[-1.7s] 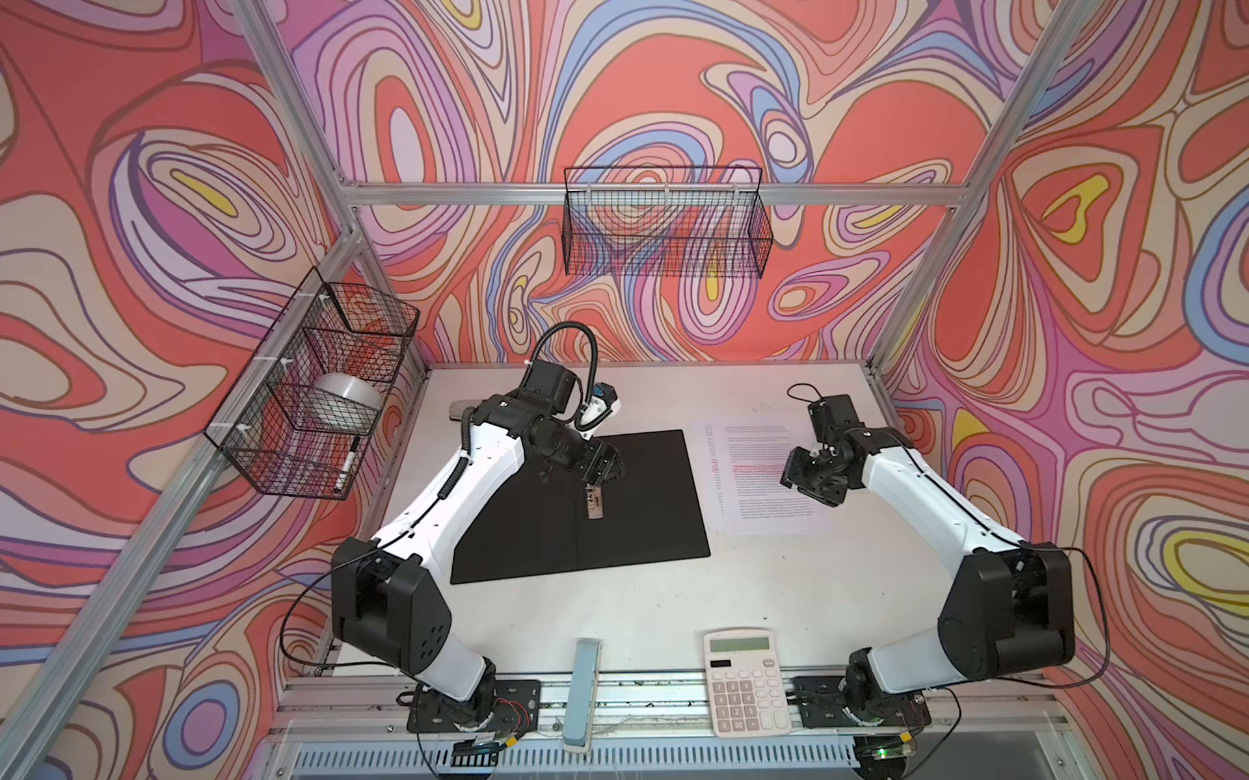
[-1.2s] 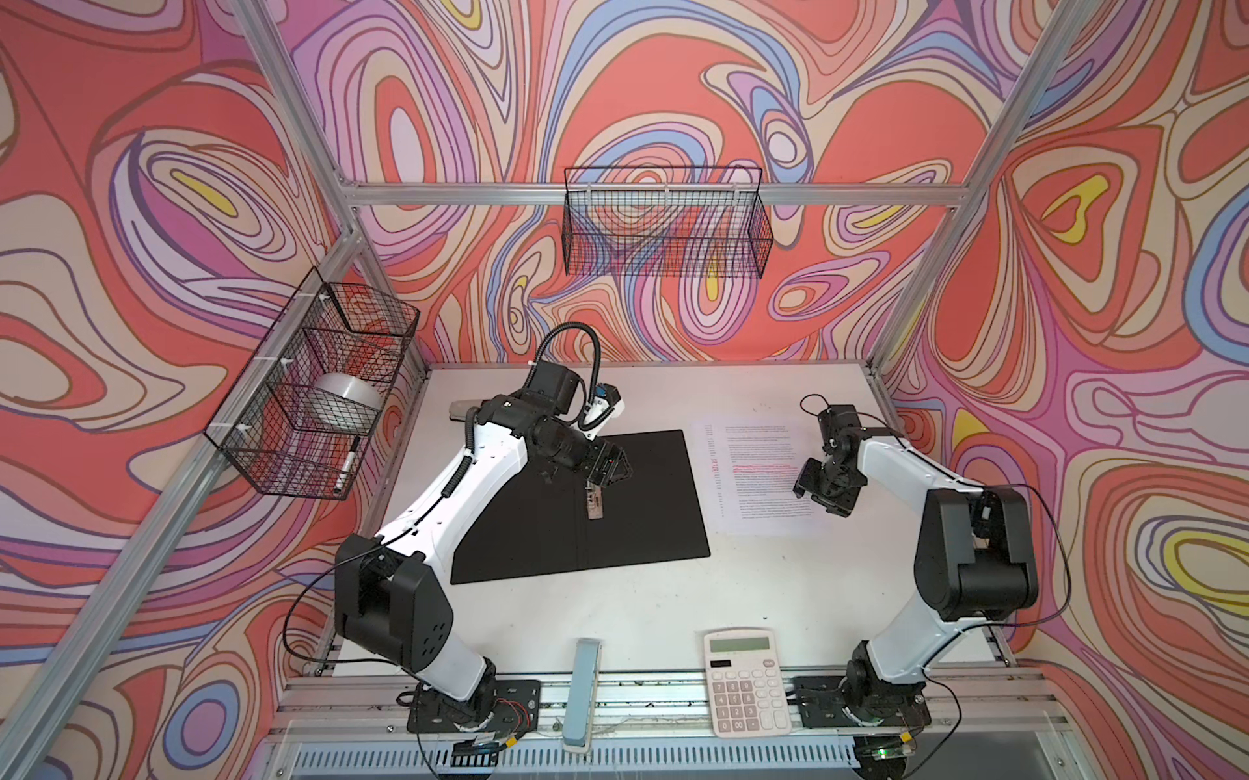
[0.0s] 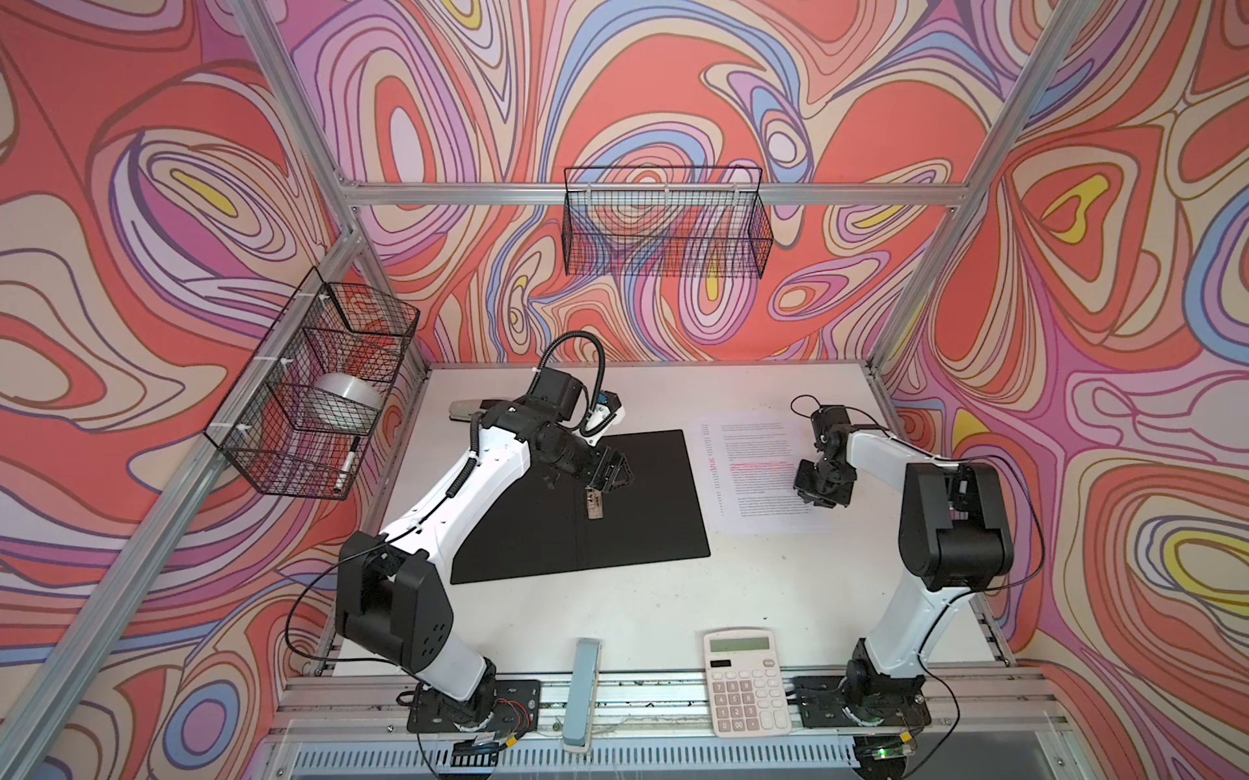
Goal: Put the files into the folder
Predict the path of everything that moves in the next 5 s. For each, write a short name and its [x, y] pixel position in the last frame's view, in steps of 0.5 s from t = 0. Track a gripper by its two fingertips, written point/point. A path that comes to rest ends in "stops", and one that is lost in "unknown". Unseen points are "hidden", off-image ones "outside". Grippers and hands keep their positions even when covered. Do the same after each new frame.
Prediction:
robot's left gripper: [599, 467]/[630, 480] [599, 467]/[630, 480] [647, 453]/[681, 468] [687, 459]/[724, 464] [700, 465]/[737, 466] [705, 473]/[741, 471] [706, 475]/[743, 472] [708, 477]/[744, 473] [712, 483]/[748, 477] stops
robot's right gripper: [808, 501]/[815, 503] [805, 495]/[823, 501] [814, 479]/[836, 490] [812, 478]/[833, 490] [807, 480]/[827, 491] [796, 481]/[814, 492] [801, 481]/[821, 492] [802, 481]/[822, 492] [791, 480]/[809, 491] [783, 478]/[797, 490] [784, 477]/[791, 483]

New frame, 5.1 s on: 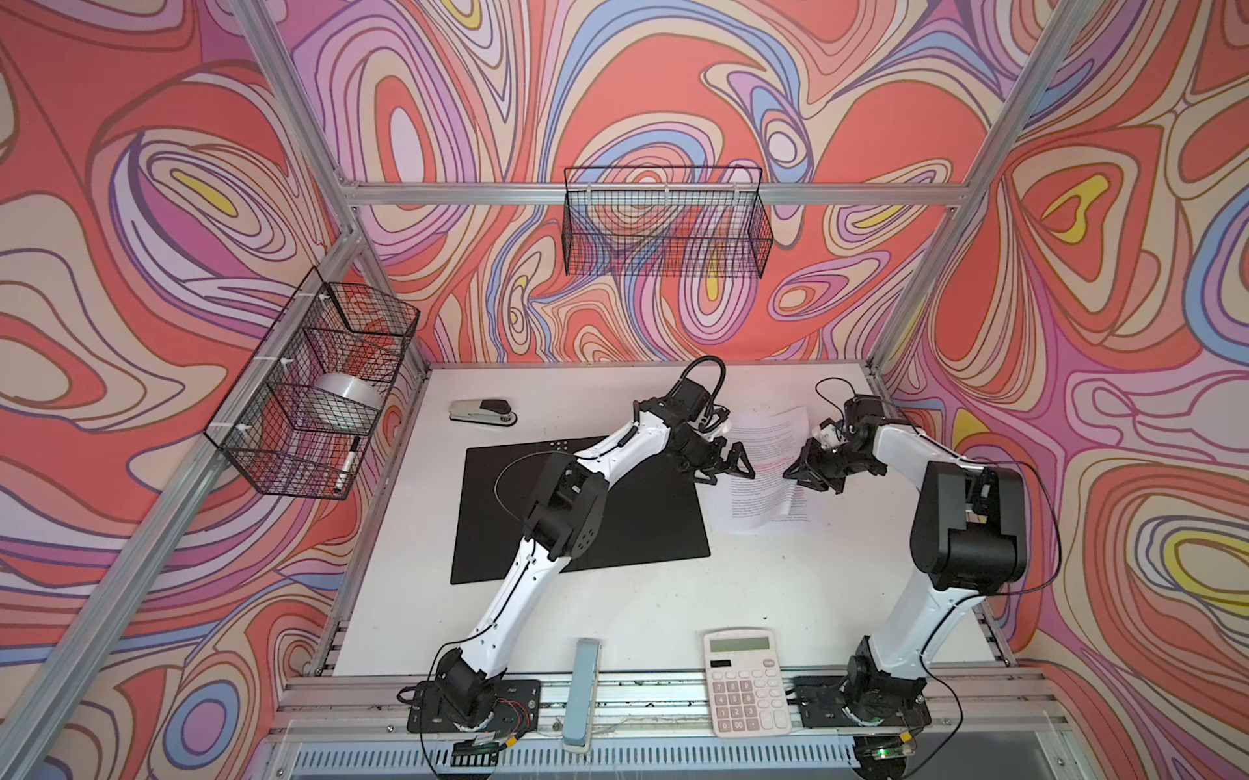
printed sheet with pink highlight: [761, 468] [749, 453] [726, 443] [665, 458] [646, 481] [643, 486] [640, 486] [639, 482] [637, 480] [639, 486] [641, 491]
robot's left gripper: [718, 482]/[753, 476] [662, 373]/[698, 366] [581, 384]/[616, 369] [567, 406]/[603, 390] stops
robot's right gripper: [784, 476]/[790, 480] [786, 454]/[789, 457] [738, 442]/[742, 444] [688, 463]/[691, 466] [675, 481]/[679, 484] [672, 485]/[676, 488] [666, 485]/[669, 489] [663, 476]/[665, 480] [662, 482]/[665, 487] [665, 491]/[678, 503] [677, 496]/[696, 506]

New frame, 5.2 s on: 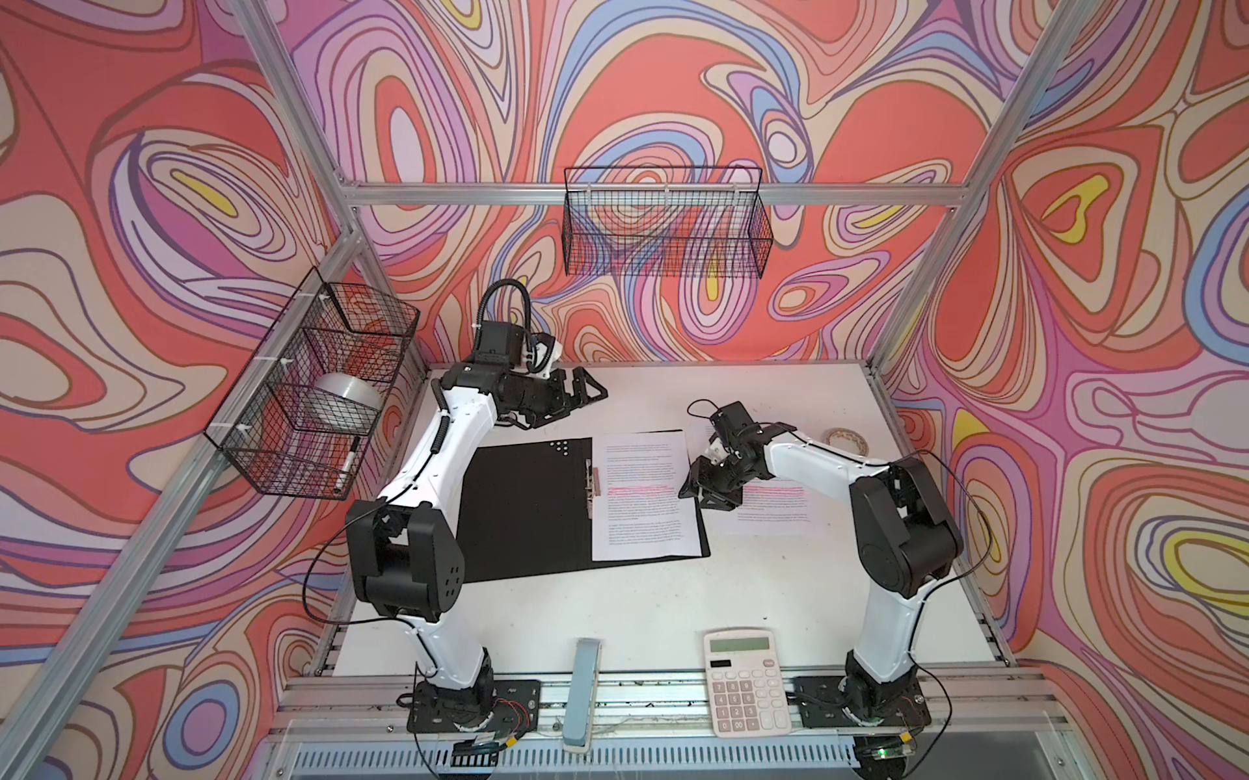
robot's left gripper: [569, 411]/[604, 394] [570, 411]/[605, 394] [569, 412]/[605, 397] [569, 414]/[605, 399] [569, 411]/[605, 398] [596, 427]/[633, 425] [599, 433]/[636, 432] [598, 434]/[636, 433] [599, 435]/[636, 434] [659, 449]/[697, 457] [695, 472]/[734, 477]
robot's right gripper: [679, 495]/[700, 505] [678, 494]/[698, 502] [675, 490]/[695, 497] [671, 486]/[690, 492] [708, 456]/[733, 462] [783, 493]/[811, 507] [787, 511]/[815, 526] [794, 511]/[814, 521] [802, 511]/[812, 516] [800, 498]/[822, 509] [814, 483]/[834, 497]

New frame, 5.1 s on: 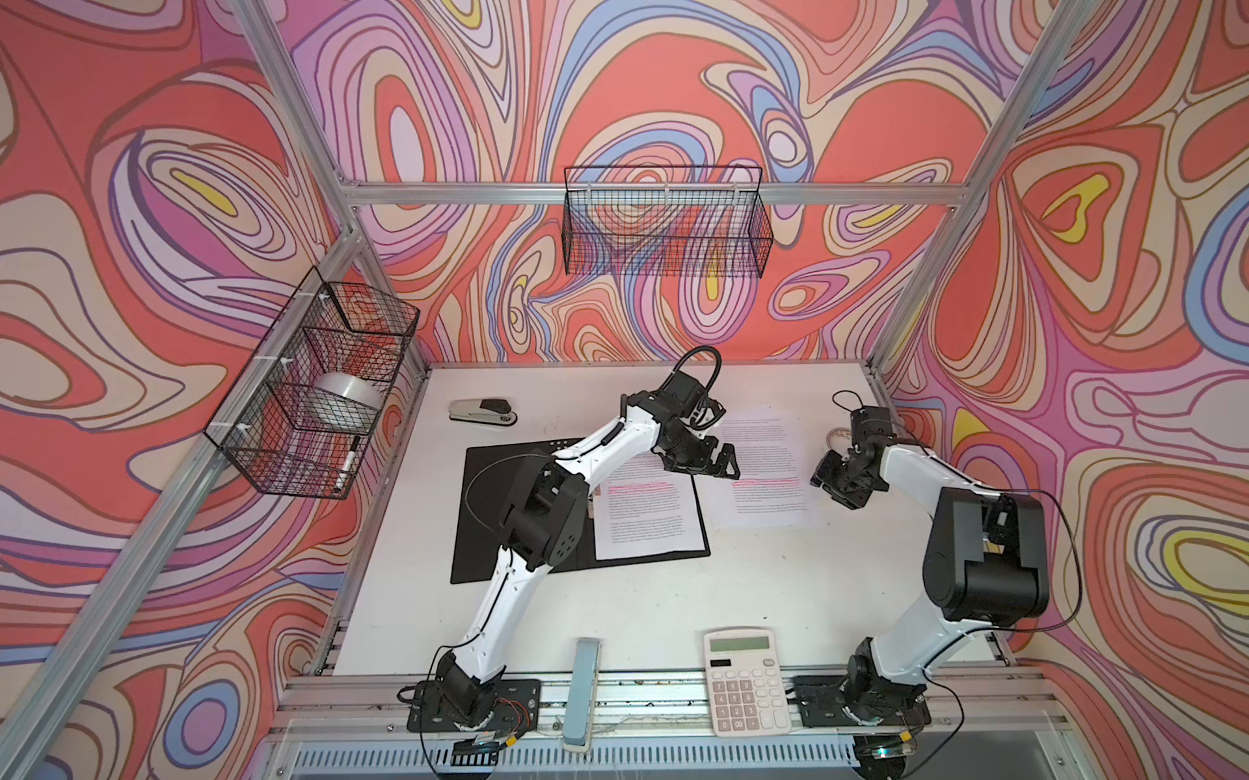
robot's left gripper: [699, 472]/[737, 477] [708, 475]/[746, 477] [716, 479]/[754, 478] [722, 482]/[758, 481] [718, 481]/[756, 483] [703, 458]/[746, 465] [696, 472]/[739, 479] [698, 485]/[742, 492] [705, 493]/[747, 497] [723, 496]/[764, 498] [729, 499]/[769, 499]
robot's right gripper: [813, 483]/[833, 497] [804, 479]/[823, 493] [792, 474]/[809, 487] [784, 483]/[799, 496] [790, 488]/[806, 501] [796, 480]/[813, 492] [797, 479]/[815, 491] [799, 479]/[817, 491] [799, 478]/[817, 490] [788, 480]/[805, 493] [782, 494]/[795, 505]

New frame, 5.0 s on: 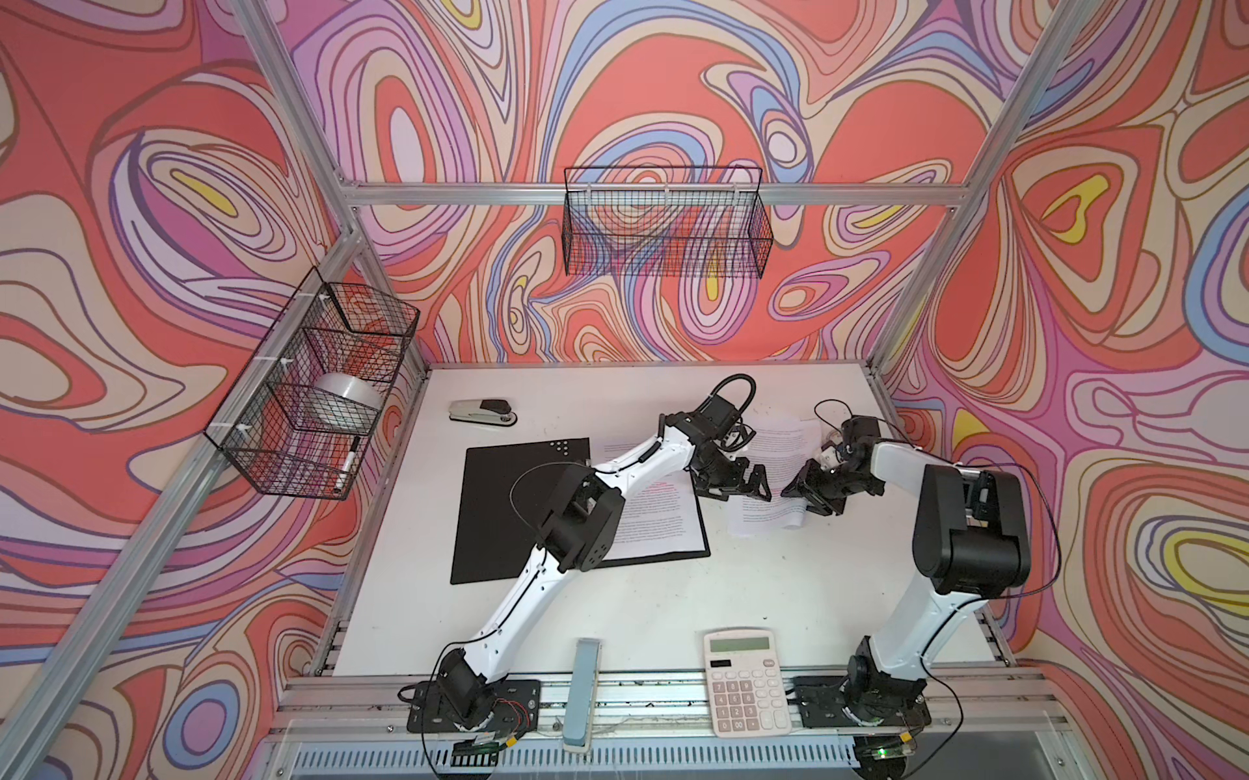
printed sheet with pink highlight: [773, 472] [771, 466] [773, 438] [746, 427] [689, 417] [677, 448] [673, 472] [667, 487] [658, 488] [648, 486] [648, 486]
robot's left gripper: [729, 499]/[769, 499] [720, 466]/[762, 470] [616, 358]/[658, 352] [571, 382]/[612, 369] [542, 380]/[582, 364] [544, 388]/[583, 371] [546, 389]/[585, 371] [547, 390]/[586, 371] [548, 390]/[586, 372] [550, 392]/[588, 374] [572, 413]/[612, 405]
robot's right gripper: [782, 494]/[794, 505] [785, 485]/[788, 487] [788, 457]/[790, 459] [756, 442]/[760, 445] [707, 434]/[710, 437] [690, 457]/[693, 460] [695, 480]/[701, 484] [694, 508]/[709, 514] [691, 503]/[715, 512] [690, 492]/[723, 504] [689, 475]/[718, 481]

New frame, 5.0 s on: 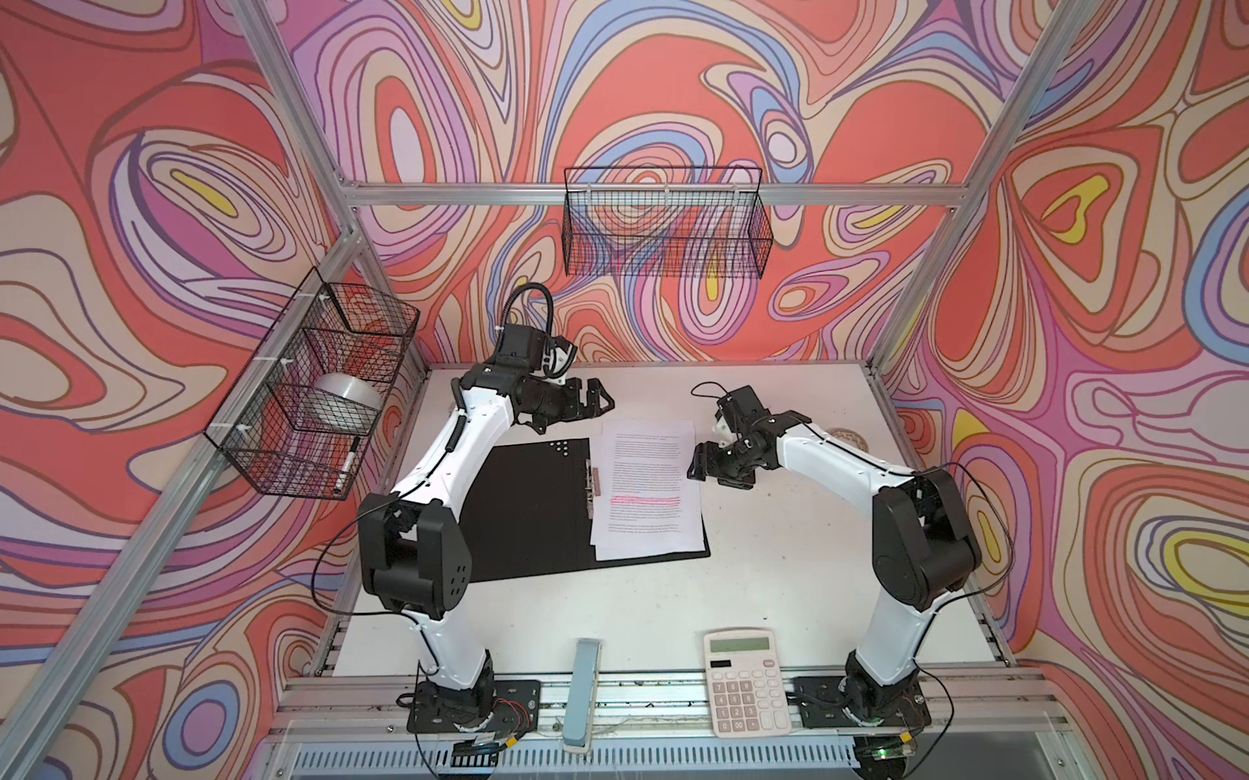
robot's left gripper: [572, 413]/[612, 405] [570, 451]/[610, 445] [574, 456]/[613, 447] [578, 469]/[615, 457] [588, 468]/[623, 455] [592, 466]/[626, 453] [567, 473]/[603, 459] [578, 484]/[613, 469] [588, 483]/[622, 468] stops
robot's right gripper: [689, 475]/[718, 481] [695, 445]/[721, 456] [679, 435]/[702, 444] [673, 431]/[695, 439] [662, 438]/[685, 443] [663, 440]/[686, 445] [669, 439]/[695, 444] [672, 459]/[696, 465] [671, 458]/[696, 464] [670, 453]/[695, 458] [686, 441]/[713, 446]

